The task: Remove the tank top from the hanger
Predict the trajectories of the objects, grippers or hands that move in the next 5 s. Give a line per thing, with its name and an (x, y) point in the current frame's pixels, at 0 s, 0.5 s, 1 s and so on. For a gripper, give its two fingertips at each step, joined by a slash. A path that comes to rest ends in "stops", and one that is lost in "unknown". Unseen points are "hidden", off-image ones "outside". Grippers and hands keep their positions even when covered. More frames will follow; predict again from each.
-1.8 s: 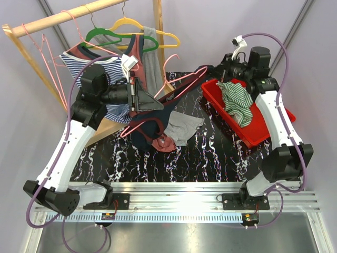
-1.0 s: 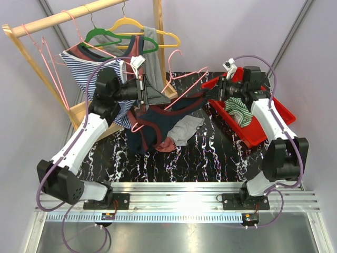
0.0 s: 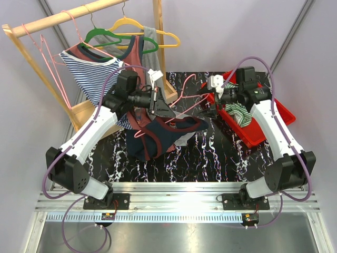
navy tank top with maroon trim: (160, 136) (160, 137) (160, 137) (162, 140) (163, 143) (164, 146) stops
pink wire hanger: (176, 108) (178, 111) (179, 111) (201, 110) (210, 112) (215, 114) (216, 110) (211, 113) (195, 120) (187, 124) (180, 125)
robot's left gripper: (176, 115)/(176, 115) (178, 117)/(178, 117) (178, 117)/(179, 117) (165, 111)/(175, 114) (150, 112)/(162, 120) (148, 115)/(161, 125) (161, 117)/(173, 129) (172, 119)/(179, 134) (179, 130)/(180, 136) (176, 134)/(176, 134) (171, 134)/(171, 135)
robot's right gripper: (196, 113)/(196, 94) (188, 107)/(188, 97) (188, 101)/(188, 101) (206, 105)/(206, 105) (221, 110)/(221, 110) (231, 106)/(231, 106) (232, 102)/(232, 102) (216, 107)/(216, 107) (200, 109)/(200, 109) (196, 112)/(196, 112) (195, 114)/(196, 93)

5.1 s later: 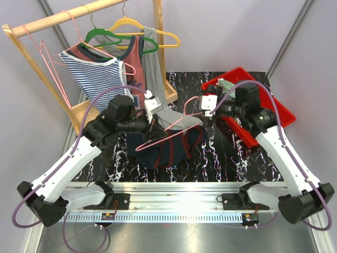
pink wire hanger: (178, 125) (164, 112) (130, 93) (81, 82) (65, 88) (64, 82) (64, 72) (57, 68) (55, 67) (59, 68) (59, 67)
robot's left gripper: (167, 134)/(167, 134) (154, 124)/(154, 124) (122, 112)/(123, 112) (81, 109)/(82, 109) (67, 114)/(67, 114) (81, 91)/(82, 91) (78, 75)/(78, 75) (66, 68)/(66, 68) (67, 68)/(67, 68) (71, 73)/(72, 73) (65, 75)/(78, 62)
robot's right gripper: (197, 115)/(200, 93) (203, 106)/(213, 85) (209, 87)/(226, 72) (212, 86)/(229, 75) (210, 88)/(227, 76) (210, 87)/(226, 75) (210, 84)/(226, 71) (208, 82)/(224, 68) (206, 84)/(222, 70) (206, 85)/(220, 70) (201, 99)/(210, 81)

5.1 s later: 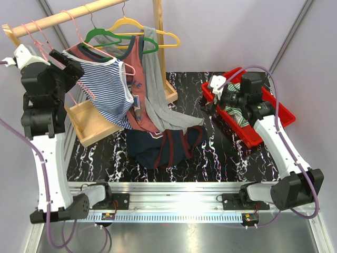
navy tank top with maroon trim: (164, 146) (164, 146) (164, 146) (164, 144) (169, 129) (189, 95) (219, 75) (253, 71) (256, 79) (248, 90) (243, 102)
blue and white striped tank top: (103, 86) (103, 86) (103, 86) (103, 86) (105, 86) (116, 85) (123, 81) (117, 88) (114, 90) stops
pink wire hanger: (92, 53) (92, 53) (92, 53) (92, 53) (93, 52) (97, 51) (100, 49) (95, 51) stops
faded red printed tank top: (129, 90) (129, 90) (129, 90) (129, 90) (130, 89) (136, 83) (140, 77) (140, 84) stops
grey tank top: (154, 92) (154, 92) (154, 92) (154, 92) (155, 91) (158, 85) (160, 79) (160, 81) stops
robot's left gripper: (63, 77)/(77, 62) (62, 98)/(83, 87) (55, 113)/(80, 108) (57, 105)/(83, 103) (67, 88)/(92, 88) (71, 79)/(95, 81) (72, 78)/(96, 80) stops
robot's right gripper: (199, 108)/(206, 88) (185, 142)/(181, 124) (177, 145)/(173, 130) (178, 137)/(178, 137) (200, 107)/(200, 107) (227, 51)/(227, 51) (262, 17)/(262, 17) outside outside (287, 25)/(287, 25) (269, 71)/(269, 71)

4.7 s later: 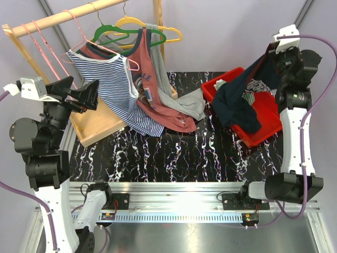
navy tank top with maroon trim: (244, 95) (242, 107) (241, 111) (241, 111) (241, 110) (245, 110) (249, 111) stops
robot's left gripper: (73, 76)/(97, 78) (73, 76)/(97, 78) (74, 76)/(97, 79) (74, 75)/(97, 77) (75, 76)/(97, 77) (75, 76)/(97, 77) (75, 70)/(96, 71) (76, 58)/(91, 51) (95, 50)/(103, 41) (99, 48)/(106, 40) (103, 44)/(104, 41)
robot's right gripper: (280, 45)/(280, 45) (260, 94)/(260, 94) (243, 112)/(250, 110) (237, 91)/(249, 84) (221, 102)/(230, 100) (238, 94)/(238, 94) (239, 104)/(240, 104) (234, 97)/(247, 91) (218, 97)/(227, 89) (212, 101)/(220, 93) (213, 102)/(221, 94)

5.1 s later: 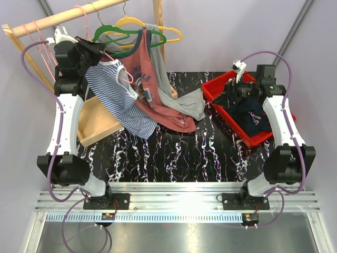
blue and white striped tank top: (116, 95) (110, 96) (107, 97) (107, 100) (110, 104) (114, 108) (125, 112) (136, 118) (145, 121) (150, 122) (154, 121)
pink wire hanger: (97, 52) (95, 49) (93, 49) (94, 54) (96, 63) (100, 71) (117, 89) (140, 102) (155, 106) (162, 108) (163, 112)
robot's left gripper: (104, 45)/(104, 44) (101, 41)/(101, 41) (104, 38)/(104, 38) (105, 45)/(105, 44) (108, 56)/(108, 56) (115, 68)/(115, 68) (128, 88)/(128, 88) (158, 112)/(158, 112) (170, 117)/(170, 117) (172, 117)/(172, 117) (171, 121)/(171, 121)
robot's right gripper: (213, 102)/(221, 94) (213, 103)/(221, 95) (213, 103)/(221, 95) (213, 103)/(221, 95) (213, 104)/(221, 95) (212, 105)/(219, 96) (205, 110)/(209, 98) (191, 104)/(195, 87) (172, 92)/(180, 76) (175, 82)/(176, 80) (182, 81)/(182, 81)

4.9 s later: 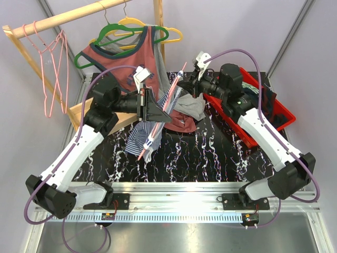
blue and white striped tank top: (151, 122) (165, 119) (168, 123) (168, 126) (168, 128) (169, 130) (171, 132) (171, 132) (172, 134) (174, 138) (175, 138)
pink wire hanger: (163, 110) (165, 119) (168, 124) (168, 127) (168, 129) (169, 126) (178, 111) (182, 92) (179, 80) (171, 77) (143, 95)
robot's left gripper: (172, 119)/(172, 119) (170, 126)/(170, 126) (168, 135)/(168, 135) (169, 139)/(169, 139) (169, 140)/(169, 140) (171, 136)/(171, 136) (183, 118)/(183, 118) (189, 99)/(189, 99) (188, 89)/(188, 89) (184, 88)/(184, 88) (159, 110)/(159, 110)
robot's right gripper: (178, 82)/(178, 82) (197, 78)/(197, 78) (205, 85)/(205, 85) (205, 90)/(205, 90) (205, 92)/(205, 92) (200, 102)/(200, 102) (197, 103)/(198, 103) (199, 105)/(200, 105) (201, 105)/(201, 105) (202, 112)/(207, 104) (202, 112)/(208, 99)

